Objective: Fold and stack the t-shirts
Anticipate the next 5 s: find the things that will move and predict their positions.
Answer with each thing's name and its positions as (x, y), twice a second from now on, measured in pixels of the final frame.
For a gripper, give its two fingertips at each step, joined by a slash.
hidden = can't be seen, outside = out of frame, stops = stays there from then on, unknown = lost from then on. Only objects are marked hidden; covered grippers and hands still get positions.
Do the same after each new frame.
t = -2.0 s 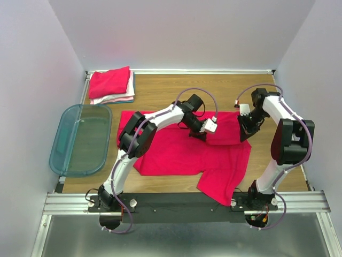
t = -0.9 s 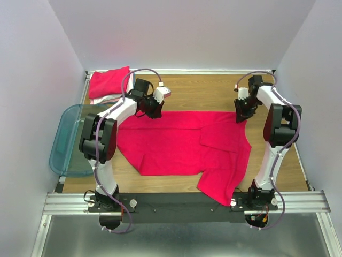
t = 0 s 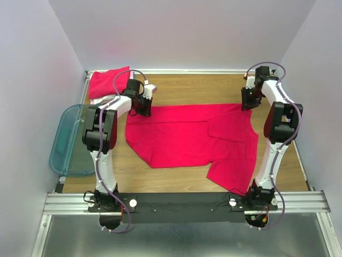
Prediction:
red t-shirt: (198, 139) (198, 139) (201, 134) (201, 134) (201, 134) (201, 133) (202, 132) (202, 126) stops
robot's left gripper: (150, 114)/(151, 115) (151, 114)/(151, 114) (152, 109)/(152, 109) (152, 105)/(154, 109) (156, 137)/(158, 142) (149, 104)/(152, 107) (150, 108)/(152, 110) (151, 98)/(154, 99) (152, 92)/(157, 97) (150, 119)/(154, 124) (151, 124)/(155, 129)
robot's right gripper: (242, 110)/(246, 110) (244, 106)/(248, 107) (244, 103)/(248, 104) (249, 99)/(260, 95) (249, 156)/(256, 150) (242, 118)/(248, 115) (238, 118)/(244, 116) (239, 109)/(245, 107) (247, 108)/(256, 102) (250, 145)/(255, 140) (250, 155)/(254, 150)

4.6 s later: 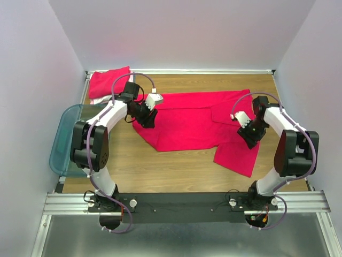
robot's left gripper: (151, 121)/(155, 127) (152, 124)/(156, 130) (159, 128)/(162, 134) (157, 129)/(159, 134) (158, 132)/(158, 133) (152, 138)/(152, 138) (133, 146)/(135, 149) (144, 132)/(146, 136) (139, 141)/(140, 143) (135, 143)/(136, 148) (137, 150)/(138, 156)
robot's right gripper: (250, 148)/(254, 142) (251, 154)/(253, 151) stops

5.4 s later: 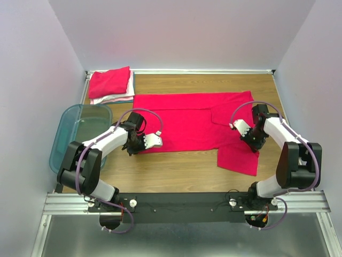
red t-shirt: (199, 126) (199, 127) (199, 127) (199, 127) (198, 128) (196, 127) (194, 123) (194, 119) (193, 118) stops
robot's left gripper: (137, 153)/(137, 153) (136, 153)/(136, 153) (136, 153)/(136, 153) (136, 153)/(136, 153) (134, 154)/(134, 154) (132, 149)/(132, 149) (131, 138)/(131, 138) (131, 129)/(131, 129) (131, 123)/(131, 123) (132, 117)/(132, 117) (133, 113)/(133, 113)
robot's right gripper: (254, 152)/(254, 152) (252, 154)/(255, 149) (244, 160)/(247, 155) (243, 161)/(245, 157) (246, 161)/(246, 161) (245, 147)/(245, 147) (244, 131)/(244, 131) (241, 119)/(241, 119) (238, 114)/(238, 114) (239, 113)/(239, 113) (239, 111)/(239, 111)

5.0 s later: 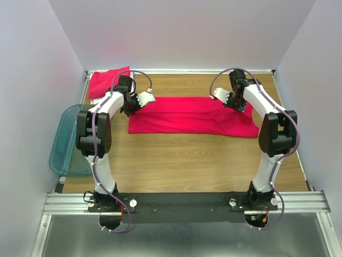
robot's left gripper: (133, 113)/(133, 113) (133, 111)/(134, 112) (130, 115)/(133, 119) (130, 129)/(135, 133) (131, 129)/(136, 132) (128, 128)/(133, 132) (129, 131)/(129, 131) (127, 132)/(127, 132) (127, 132)/(127, 132) (125, 132)/(125, 132) (122, 135)/(122, 135)
robot's right gripper: (239, 111)/(239, 111) (238, 109)/(239, 108) (252, 112)/(259, 107) (253, 131)/(260, 130) (251, 136)/(256, 136) (252, 136)/(255, 136) (253, 134)/(253, 134) (254, 130)/(261, 129) (252, 135)/(255, 135) (259, 126)/(259, 126) (257, 139)/(257, 139)

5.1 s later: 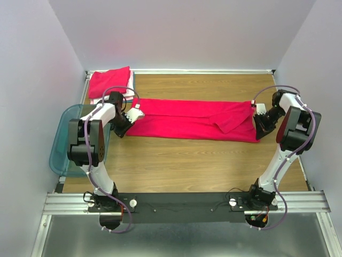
robot's left gripper: (121, 135)/(123, 136) (148, 97)/(150, 102) (206, 105)/(209, 110) (217, 115)/(220, 120) (220, 121)/(221, 124) (220, 122)/(221, 123) (218, 120)/(220, 124) (217, 121)/(220, 125) (218, 123)/(218, 123) (216, 121)/(216, 121) (216, 120)/(216, 120)
robot's right gripper: (257, 139)/(257, 139) (259, 118)/(263, 117) (249, 112)/(255, 113) (246, 113)/(251, 115) (244, 113)/(246, 113) (243, 113)/(245, 113) (243, 114)/(247, 115) (243, 117)/(246, 118) (243, 112)/(243, 112) (243, 108)/(243, 108) (242, 105)/(242, 105)

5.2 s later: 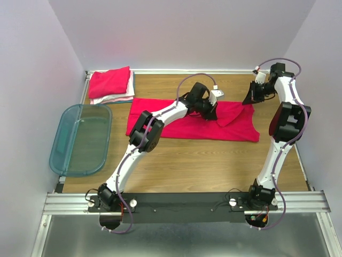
red t-shirt: (193, 120) (193, 119) (193, 119) (193, 119) (193, 119) (193, 117) (205, 119) (206, 120) (204, 126) (202, 134) (202, 137)
robot's left gripper: (216, 118)/(216, 118) (216, 117)/(216, 117) (215, 116)/(216, 118) (179, 97)/(182, 101) (150, 129)/(153, 133) (146, 128)/(149, 131) (174, 143)/(176, 147) (176, 127)/(177, 131) (164, 126)/(166, 130) (168, 147)/(169, 150) (181, 121)/(182, 125)
robot's right gripper: (242, 104)/(242, 104) (243, 102)/(243, 102) (241, 101)/(243, 101) (248, 112)/(255, 113) (252, 131)/(256, 131) (256, 129)/(256, 129) (259, 102)/(260, 102) (263, 90)/(272, 89) (253, 108)/(259, 108) (253, 107)/(259, 108) (244, 108)/(245, 108)

